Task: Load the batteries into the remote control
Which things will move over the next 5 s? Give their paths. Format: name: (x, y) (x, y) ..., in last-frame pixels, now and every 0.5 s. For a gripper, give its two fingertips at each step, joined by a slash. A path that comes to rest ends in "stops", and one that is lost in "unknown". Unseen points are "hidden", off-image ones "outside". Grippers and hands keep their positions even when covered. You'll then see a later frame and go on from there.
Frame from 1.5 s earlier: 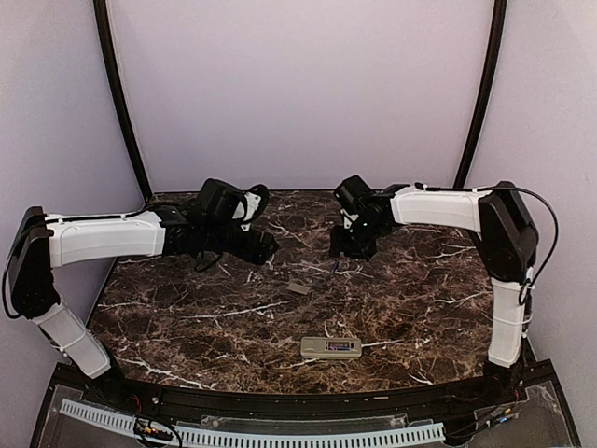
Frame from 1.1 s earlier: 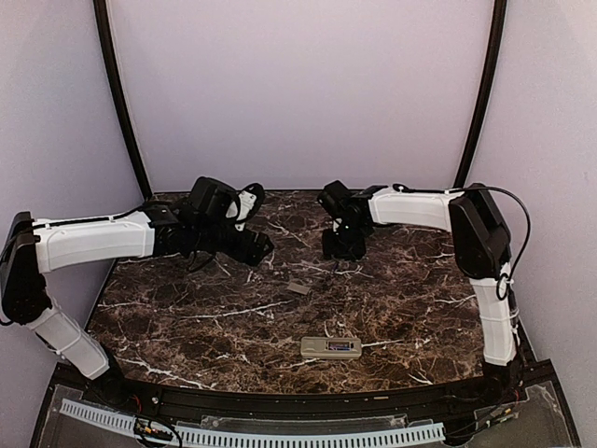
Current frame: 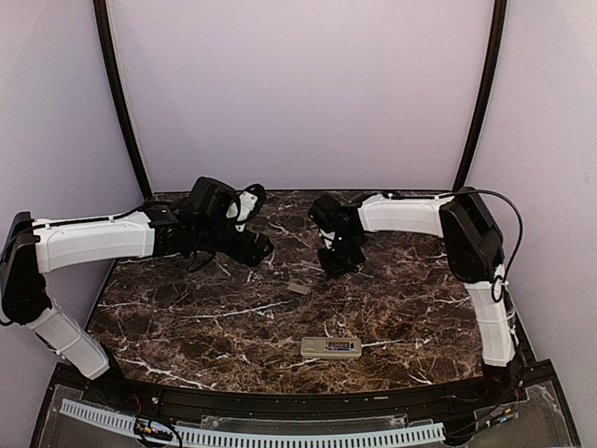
small blue battery: hidden hidden (359, 305) (359, 304) (351, 304) (331, 319) (330, 342) (335, 344) (337, 346) stops
robot's left gripper: (247, 235)/(272, 249) (247, 235)/(272, 250) (247, 235)/(273, 250) (248, 235)/(273, 250) (250, 236)/(274, 252) (251, 244)/(274, 261) (251, 239)/(273, 257) (254, 244)/(275, 262) (255, 245)/(276, 263) (256, 246)/(276, 265) (259, 248)/(278, 268)
robot's right gripper: (335, 275)/(337, 274) (351, 297)/(353, 297) (355, 305)/(362, 301) (355, 302)/(358, 300) (349, 302)/(350, 301) (328, 328)/(328, 327) (326, 339)/(326, 338) (331, 342)/(331, 340) (334, 343)/(334, 342) (336, 348)/(334, 340) (339, 349)/(337, 339)

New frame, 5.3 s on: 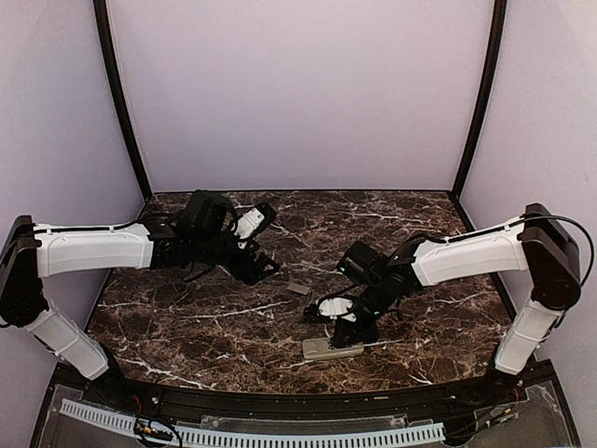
small blue battery: (338, 346) (337, 347) (335, 346) (330, 342) (332, 342) (336, 343) (337, 345) (337, 345) (338, 340) (350, 323) (365, 334)
robot's left gripper: (260, 249)/(278, 269) (260, 249)/(279, 270) (261, 250)/(279, 270) (263, 252)/(279, 273) (269, 261)/(283, 285) (297, 322)/(292, 361) (307, 329)/(302, 363) (307, 329)/(302, 364) (307, 334)/(301, 368) (306, 337)/(302, 365) (309, 339)/(304, 371)
robot's right gripper: (337, 346)/(336, 340) (336, 345)/(336, 342) (334, 345)/(334, 344) (328, 338)/(327, 336) (333, 337)/(333, 335) (338, 342)/(338, 340) (339, 344)/(338, 342) (339, 345)/(338, 341) (336, 341)/(335, 334) (346, 301)/(350, 296) (363, 334)/(366, 334)

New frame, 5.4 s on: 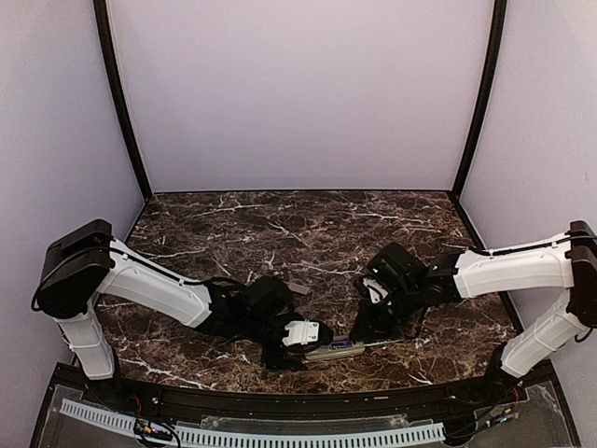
robot's left gripper: (309, 339)/(306, 370) (311, 339)/(309, 366) (311, 342)/(309, 367) (312, 343)/(309, 365) (312, 344)/(310, 365) (319, 343)/(317, 363) (336, 335)/(336, 340) (337, 342)/(337, 344) (338, 348)/(338, 348) stops

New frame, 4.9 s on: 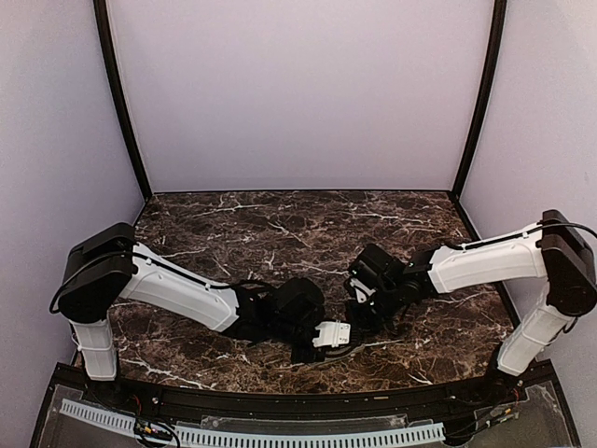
small blue battery: hidden hidden (350, 330) (351, 335) (352, 341) hidden hidden hidden hidden (341, 328) (333, 340)
robot's left gripper: (336, 348)/(336, 348) (328, 341)/(328, 341) (321, 325)/(321, 341) (323, 335)/(321, 360) (328, 341)/(328, 352) (335, 341)/(335, 344) (338, 348)/(338, 348) (340, 347)/(340, 347) (336, 350)/(336, 350) (317, 305)/(317, 305) (276, 258)/(281, 266)
robot's right gripper: (346, 336)/(346, 336) (341, 335)/(341, 335) (349, 327)/(354, 327) (352, 341)/(353, 341) (350, 341)/(350, 341) (350, 341)/(350, 341) (350, 341)/(350, 341) (355, 336)/(355, 336) (356, 330)/(356, 330) (335, 317)/(342, 313) (330, 341)/(329, 327)

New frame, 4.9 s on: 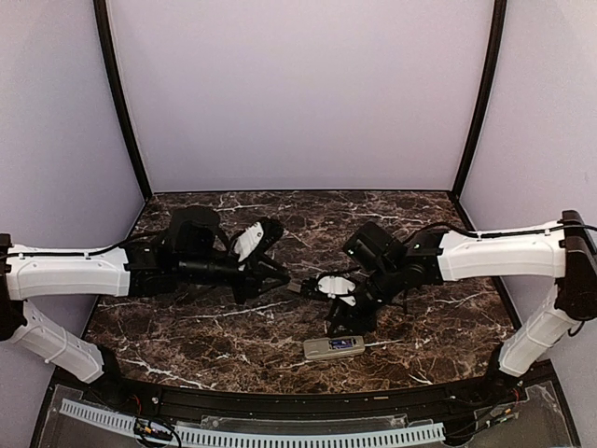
small blue battery: (332, 338) (335, 346) (335, 345) (334, 344) (332, 344) (322, 289) (316, 240) (316, 231) (316, 231) hidden hidden
robot's left gripper: (284, 271)/(288, 279) (279, 270)/(284, 279) (281, 275)/(286, 284) (282, 277)/(286, 285) (283, 281)/(287, 289) (286, 269)/(292, 287) (317, 239)/(323, 263) (318, 227)/(323, 242) (320, 231)/(324, 244) (323, 230)/(323, 232) (324, 236)/(325, 238)
robot's right gripper: (329, 334)/(330, 320) (332, 346)/(330, 333) (331, 344)/(330, 338) (330, 342)/(329, 340) (330, 339)/(329, 337) (315, 277)/(315, 275) (305, 212)/(305, 210) (305, 214)/(306, 212) (307, 213)/(307, 211) (307, 215)/(308, 213) (307, 218)/(311, 202)

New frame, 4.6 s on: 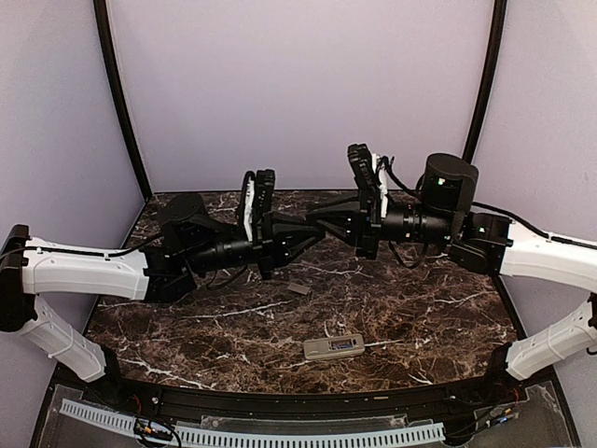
grey remote control: (334, 346) (334, 346) (334, 346) (334, 346) (334, 346) (334, 346) (334, 346) (332, 347) (321, 347) (313, 347) (312, 346)
small blue battery: hidden hidden hidden hidden (321, 249) (339, 309) (340, 320) (341, 322) (334, 330) (320, 338) (314, 340)
robot's left gripper: (323, 230)/(323, 233) (324, 236)/(325, 239) (325, 238)/(326, 241) (325, 241)/(326, 244) (318, 242)/(328, 275) (304, 328)/(308, 360) (303, 337)/(307, 367) (310, 341)/(312, 360) (297, 340)/(300, 359) (286, 339)/(288, 359) (287, 338)/(288, 357)
robot's right gripper: (307, 216)/(308, 214) (307, 216)/(311, 201) (310, 226)/(312, 219) (312, 228)/(312, 226) (318, 238)/(318, 236) (332, 301)/(332, 299) (335, 313)/(335, 311) (336, 311)/(336, 310) (332, 325)/(332, 323) (316, 329)/(315, 327) (309, 335)/(308, 333)

